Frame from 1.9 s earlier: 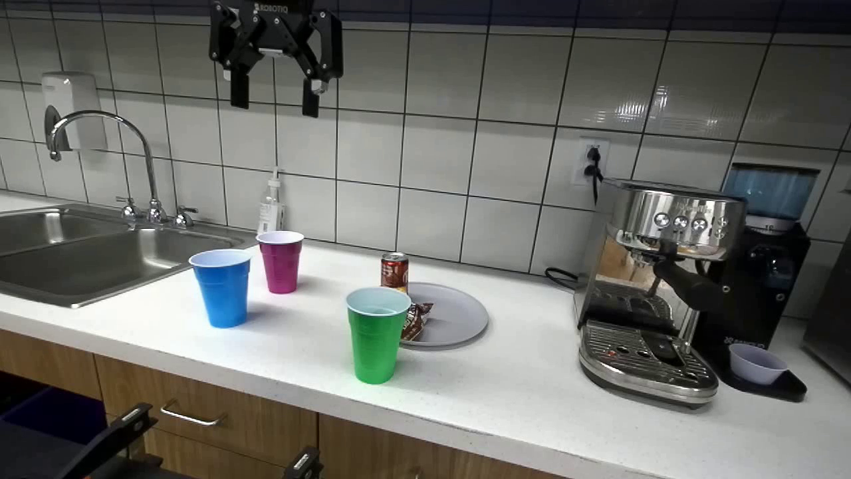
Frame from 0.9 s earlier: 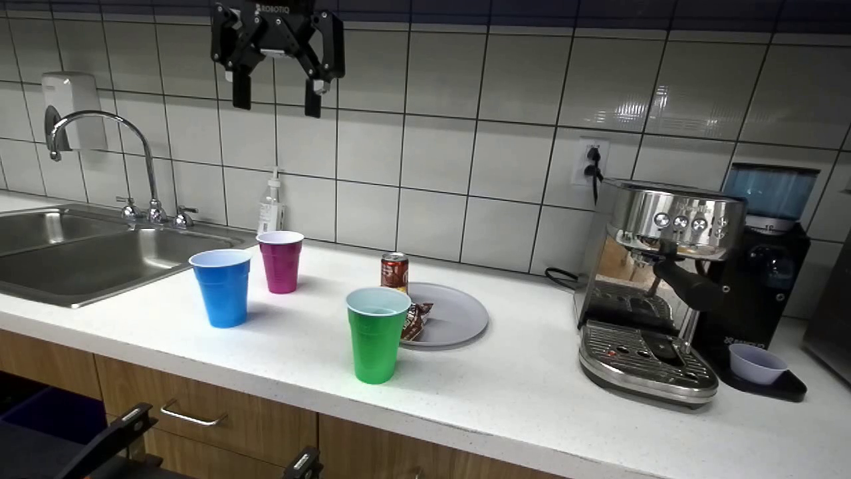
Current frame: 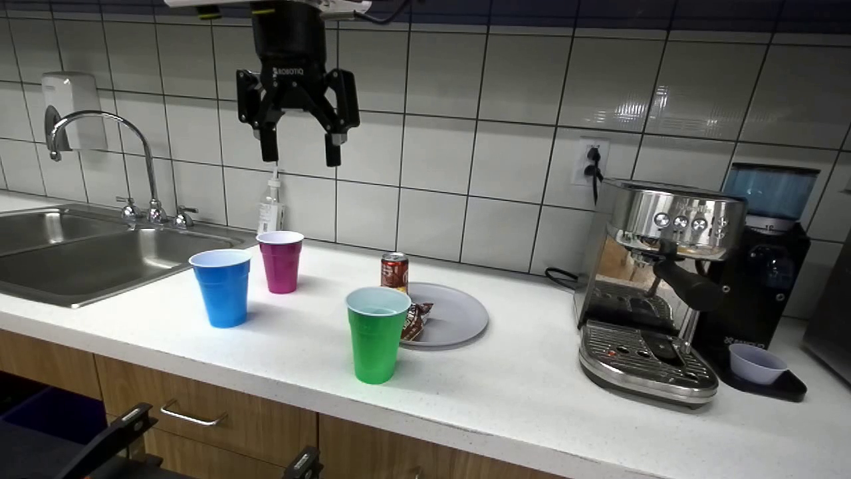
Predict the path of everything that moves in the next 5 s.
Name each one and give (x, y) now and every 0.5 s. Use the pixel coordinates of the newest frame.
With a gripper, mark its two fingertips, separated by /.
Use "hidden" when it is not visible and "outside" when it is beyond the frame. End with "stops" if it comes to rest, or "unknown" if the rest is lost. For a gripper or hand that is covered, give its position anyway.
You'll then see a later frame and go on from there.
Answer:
gripper: (334, 165)/(274, 161) (346, 194)/(291, 188) (349, 220)/(300, 213) (362, 233)/(318, 228) (372, 239)/(332, 233) (375, 239)/(335, 234) (375, 247)/(335, 241) (382, 266)/(344, 258) (391, 269)/(355, 263) (399, 271)/(365, 265) (402, 273)/(369, 266)

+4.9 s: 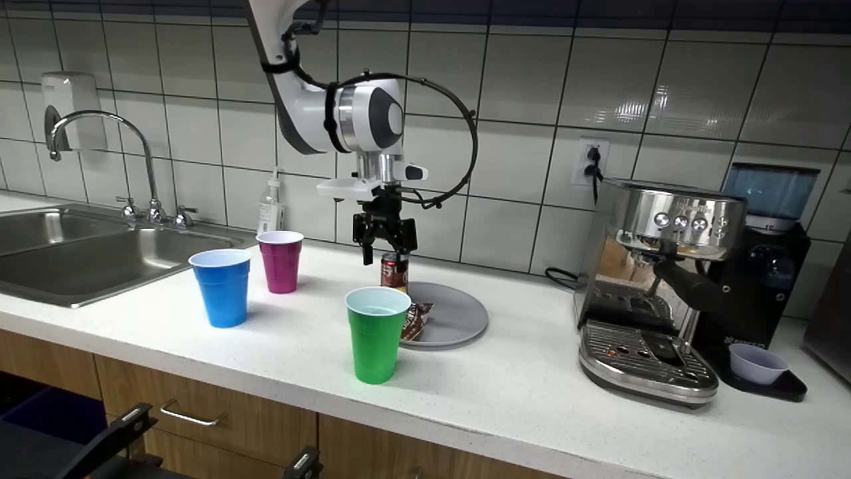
red soda can: (395, 277) (395, 277) (395, 277) (393, 276) (391, 275) (389, 274) (382, 267) (374, 262) (362, 261) (351, 261) (348, 263)
gripper: (401, 273)/(368, 266) (406, 273)/(375, 266) (407, 273)/(378, 267) (410, 276)/(389, 271) (403, 274)/(383, 270) (401, 272)/(380, 268) (396, 263)/(375, 259) (384, 258)/(363, 254) (369, 256)/(348, 252) (361, 256)/(340, 252) (360, 259)/(339, 254)

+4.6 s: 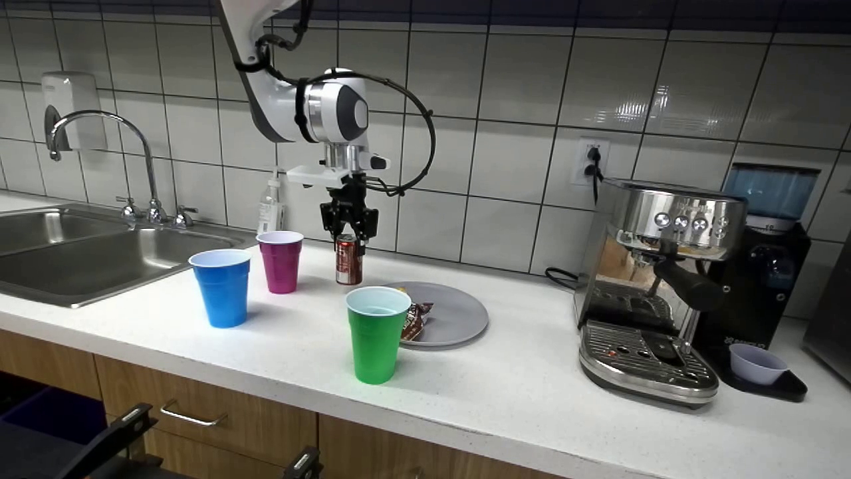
gripper: (360, 256)/(339, 252) (360, 259)/(339, 255) (361, 261)/(339, 257) (367, 253)/(336, 245) (376, 246)/(344, 237) (389, 249)/(356, 240) (400, 261)/(366, 251) (404, 275)/(370, 265) (409, 282)/(374, 272) (411, 287)/(377, 276) (410, 291)/(377, 279)

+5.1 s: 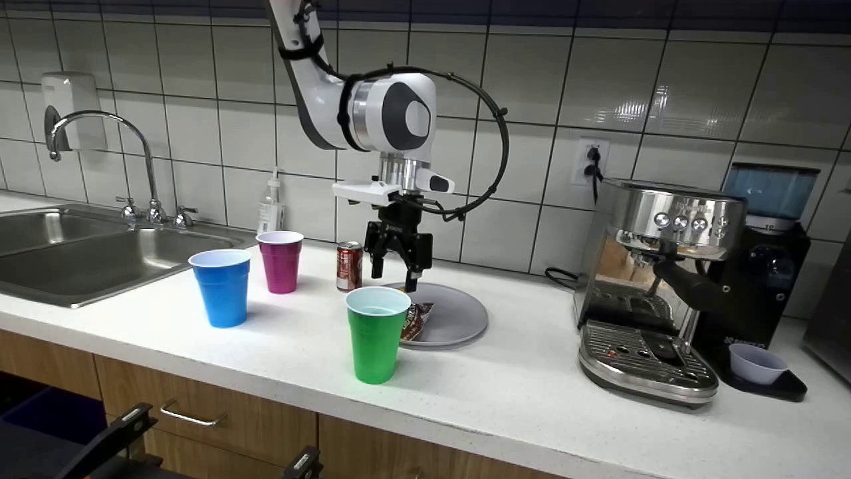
gripper: (410, 292)/(377, 280) (410, 296)/(377, 283) (410, 297)/(378, 284) (410, 297)/(378, 284) (410, 297)/(378, 284) (403, 300)/(373, 285) (393, 295)/(369, 277) (401, 298)/(381, 278) (400, 302)/(387, 281) (402, 308)/(393, 285) (407, 312)/(400, 288)

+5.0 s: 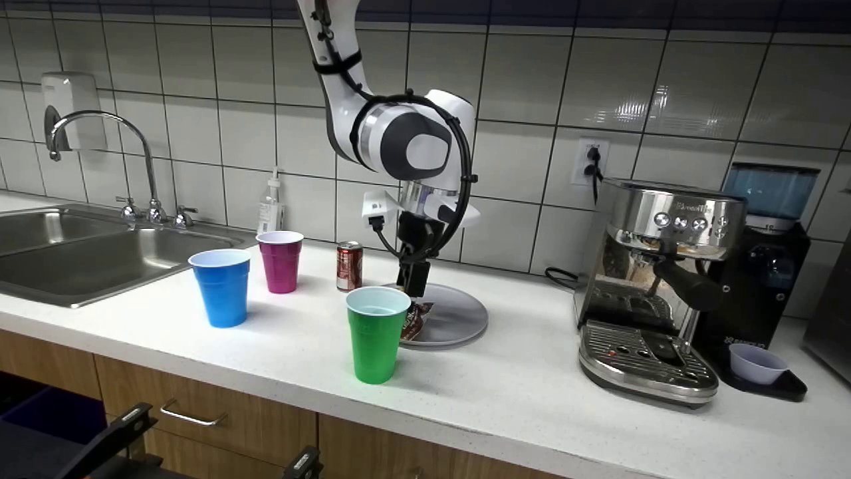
yellow and brown Fritos bag: (403, 315) (403, 315) (403, 315) (403, 316) (404, 317) (406, 318) (406, 317) (408, 308) (424, 301) (442, 299) (464, 304)
gripper: (407, 312)/(400, 288) (408, 313)/(401, 289) (408, 313)/(401, 289) (407, 316)/(401, 292) (405, 316)/(401, 299) (402, 311)/(402, 308) (402, 308)/(402, 308) (407, 298)/(407, 298) (422, 288)/(422, 288) (446, 288)/(446, 287) (470, 292)/(470, 292)

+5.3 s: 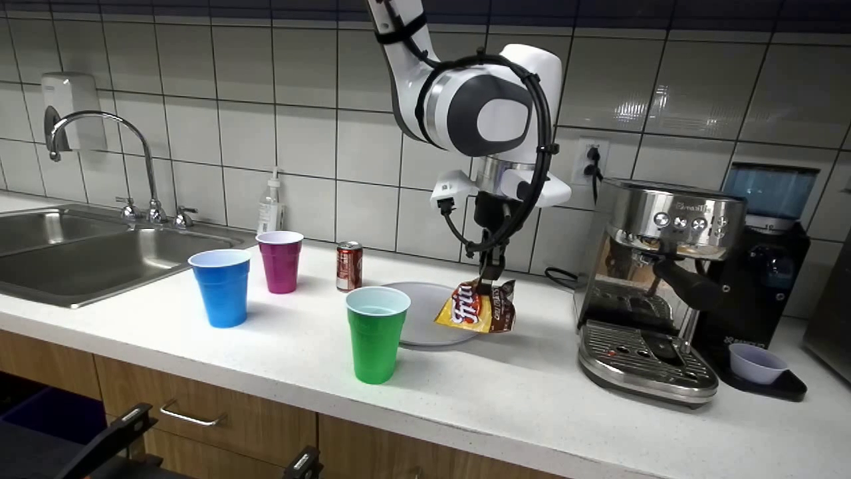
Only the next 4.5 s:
yellow and brown Fritos bag: (479, 307) (494, 320) (505, 334) (508, 346) (509, 355) stops
gripper: (483, 295)/(483, 295) (498, 308)/(498, 307) (509, 322)/(508, 322) (512, 332)/(512, 332) (516, 337)/(513, 325) (519, 330)/(510, 304) (514, 315)/(501, 290) (499, 303)/(483, 280) (471, 289)/(454, 268) (439, 277)/(422, 257)

